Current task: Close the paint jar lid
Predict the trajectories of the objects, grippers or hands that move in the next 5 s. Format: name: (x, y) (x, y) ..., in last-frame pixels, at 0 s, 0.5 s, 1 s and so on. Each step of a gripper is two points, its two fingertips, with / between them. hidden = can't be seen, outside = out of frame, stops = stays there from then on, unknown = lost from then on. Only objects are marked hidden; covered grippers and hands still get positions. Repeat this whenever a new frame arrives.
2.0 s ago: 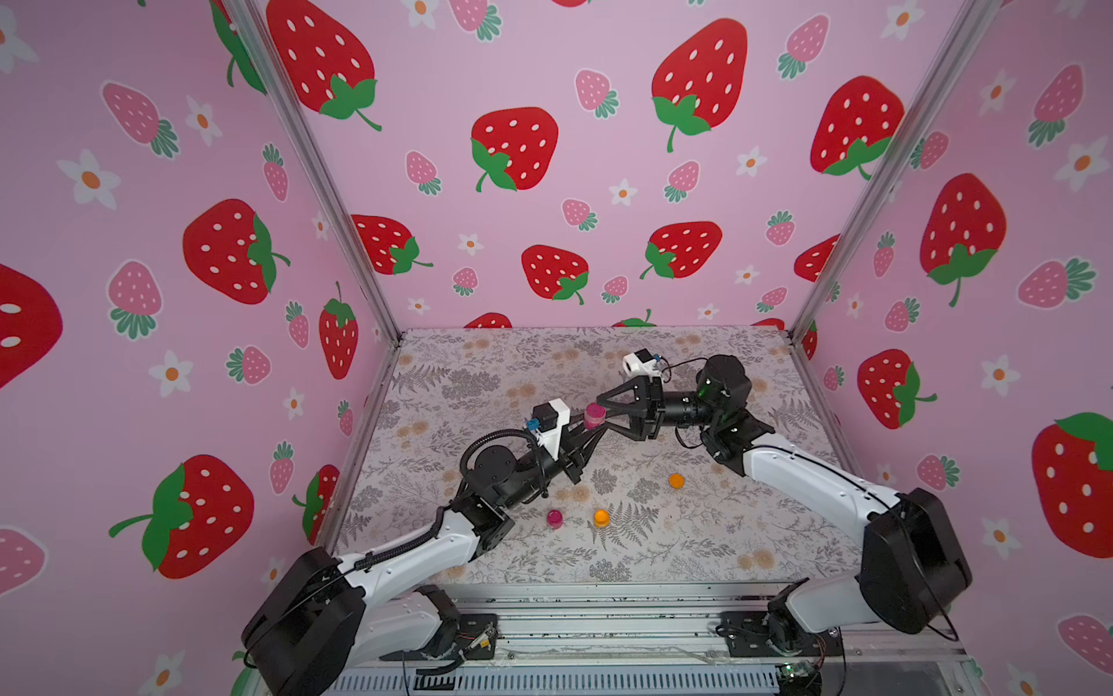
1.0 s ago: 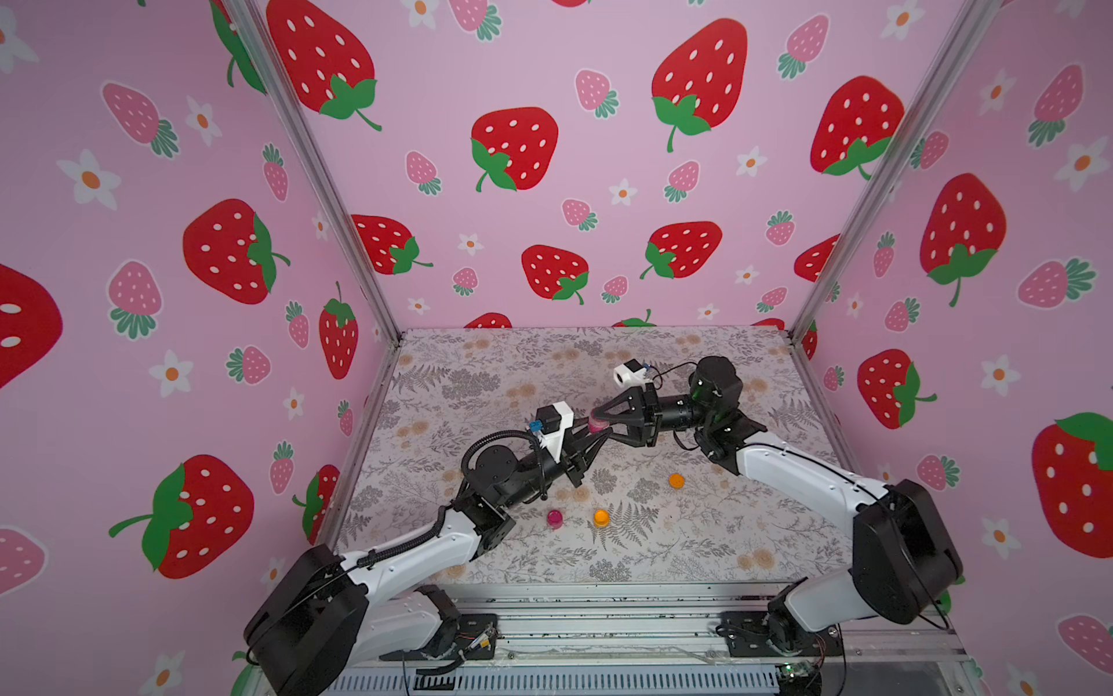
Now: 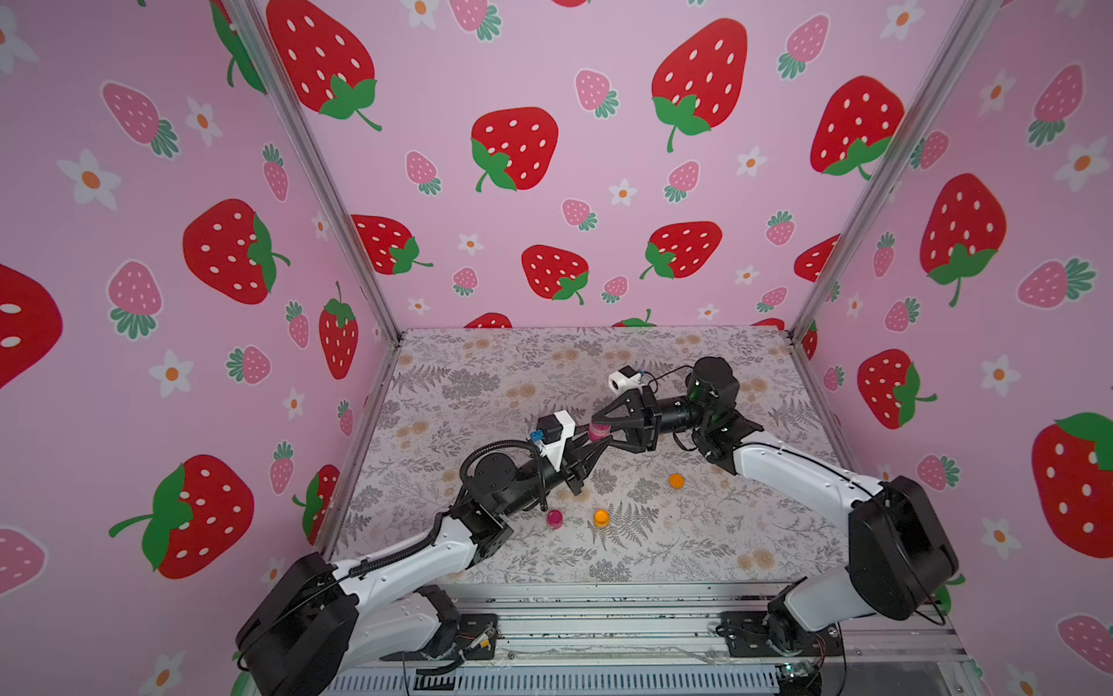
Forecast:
pink paint jar: (596, 432) (596, 433) (605, 438) (609, 437) (612, 435) (611, 434) (609, 432) (598, 432) (600, 436) (613, 444) (620, 451)
robot's left gripper: (604, 428)/(612, 438) (604, 430)/(611, 440) (608, 439)/(615, 449) (612, 436)/(617, 445) (617, 438)/(622, 449) (617, 439)/(621, 449) (614, 437)/(619, 446) (595, 430)/(604, 436) (603, 424)/(611, 432) (619, 447)/(625, 457) (627, 453)/(632, 462)
robot's right gripper: (593, 417)/(593, 435) (593, 418)/(592, 433) (619, 400)/(621, 421) (641, 408)/(655, 401) (619, 433)/(627, 416) (615, 440)/(621, 424) (610, 437)/(615, 428) (589, 430)/(600, 429) (596, 417)/(621, 415) (639, 432)/(649, 415) (626, 449)/(629, 428)

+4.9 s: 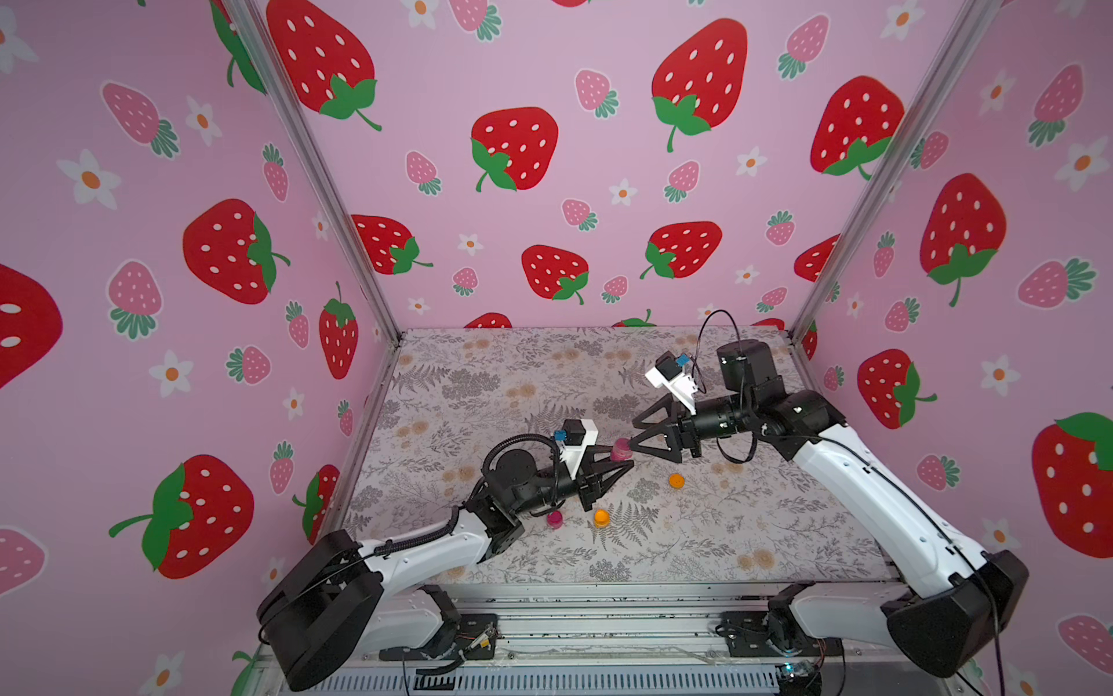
pink paint jar: (621, 451) (619, 452) (617, 452) (609, 440) (595, 422) (591, 416) (599, 436) (602, 444) (602, 442) (591, 419) (585, 417)
robot's left gripper: (626, 453)/(631, 463) (627, 454)/(632, 464) (626, 454)/(631, 464) (609, 435)/(617, 444) (586, 409)/(595, 414) (596, 416)/(605, 424) (608, 443)/(614, 452) (610, 446)/(616, 456) (610, 446)/(616, 456) (590, 408)/(600, 414) (590, 397)/(600, 403)
robot's right gripper: (630, 445)/(633, 425) (617, 453)/(621, 435) (617, 451)/(620, 440) (600, 443)/(607, 434) (577, 416)/(589, 412) (596, 412)/(622, 405) (615, 435)/(626, 414) (606, 450)/(611, 431) (602, 447)/(605, 437) (577, 413)/(588, 408) (576, 406)/(603, 403)

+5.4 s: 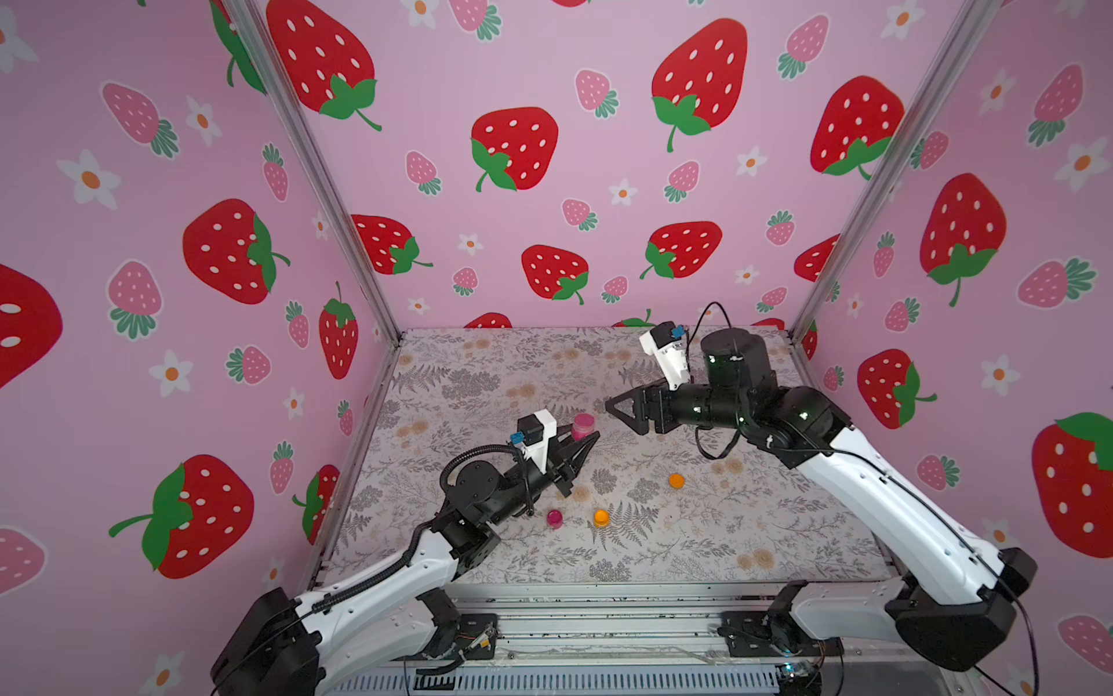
pink paint jar: (583, 426) (584, 443) (588, 445) (589, 445) hidden hidden (631, 435) hidden hidden hidden (631, 435)
robot's left gripper: (590, 424)/(597, 433) (591, 439)/(598, 448) (591, 440)/(598, 448) (590, 440)/(598, 449) (553, 427)/(591, 454) (527, 435)/(567, 457) (521, 442)/(561, 463) (499, 460)/(540, 464) (498, 480)/(536, 475) (454, 451)/(497, 441) (424, 451)/(467, 442)
robot's right gripper: (606, 406)/(633, 395) (579, 437)/(601, 422) (574, 454)/(592, 440) (576, 450)/(587, 442) (609, 435)/(621, 428) (627, 431)/(637, 425) (624, 441)/(642, 427) (615, 434)/(638, 416) (603, 505)/(627, 487) (691, 431)/(737, 428) (739, 436)/(783, 446)

